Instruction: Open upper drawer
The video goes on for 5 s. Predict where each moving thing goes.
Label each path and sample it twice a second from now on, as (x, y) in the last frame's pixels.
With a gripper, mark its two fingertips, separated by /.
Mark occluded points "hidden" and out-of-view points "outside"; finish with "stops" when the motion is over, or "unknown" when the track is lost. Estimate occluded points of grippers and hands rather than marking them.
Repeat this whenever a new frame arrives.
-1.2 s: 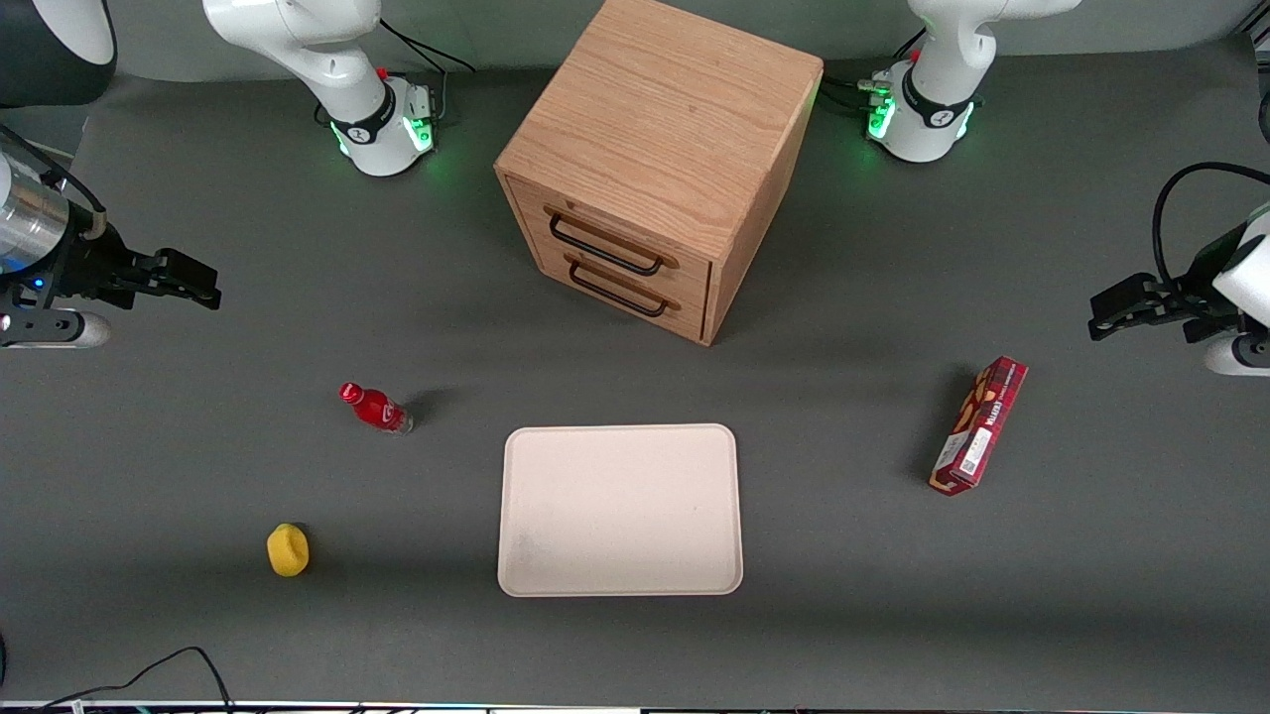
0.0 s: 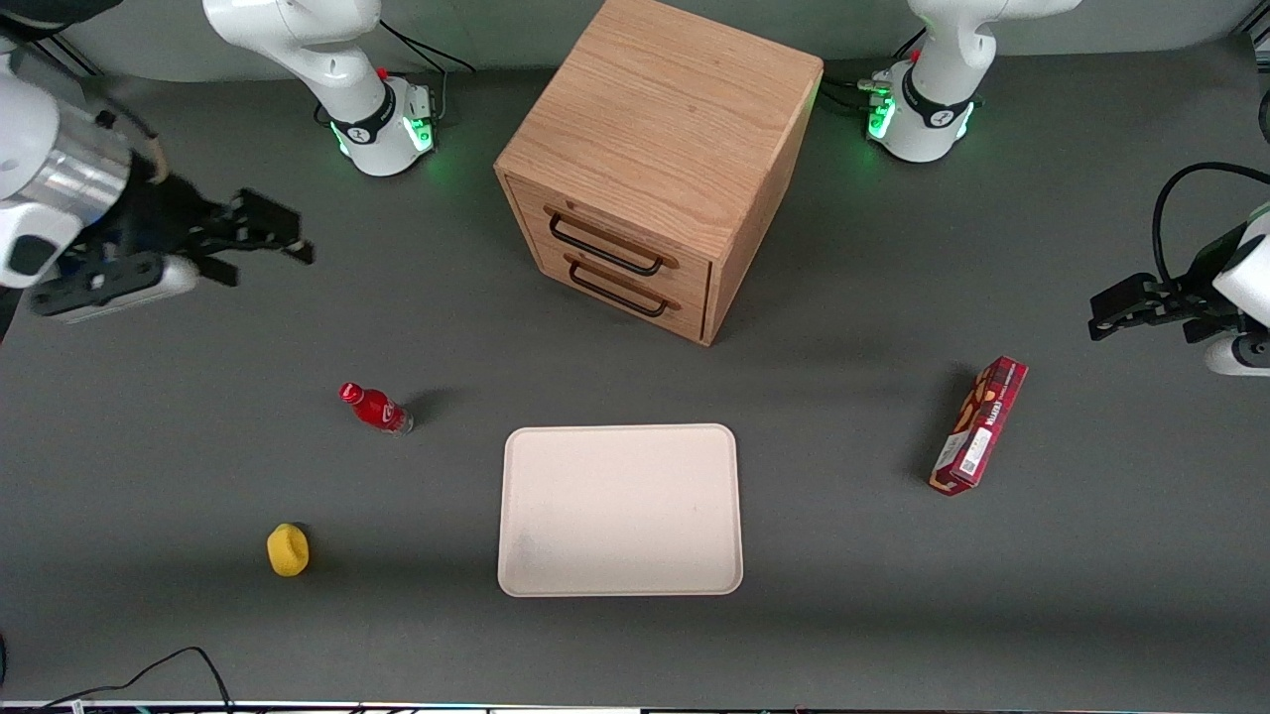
wooden upper drawer with black handle: (653, 165) (653, 165) (653, 165) (653, 165) (653, 165) (648, 173) (637, 194) (614, 235) (594, 270) (575, 305) (566, 319)
gripper: (242, 278)/(311, 257) (398, 254)/(450, 199) (507, 297)/(525, 230) (570, 303)/(584, 240) (582, 300)/(599, 241) (586, 306)/(604, 249) (571, 350)/(592, 293) (543, 384)/(565, 329) (525, 417)/(549, 363) (495, 457)/(523, 404) (473, 474)/(503, 420)

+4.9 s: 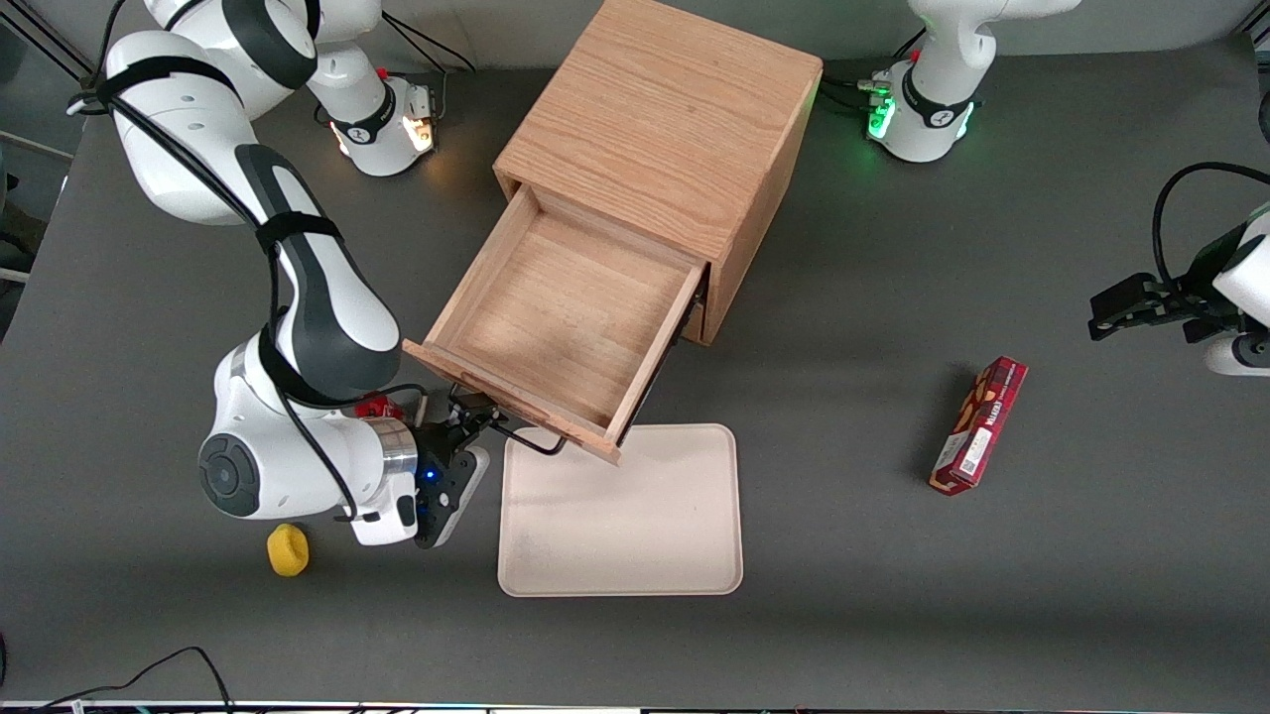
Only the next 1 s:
gripper: (473, 474)/(502, 421) (422, 461)/(463, 398) (324, 307)/(397, 265)

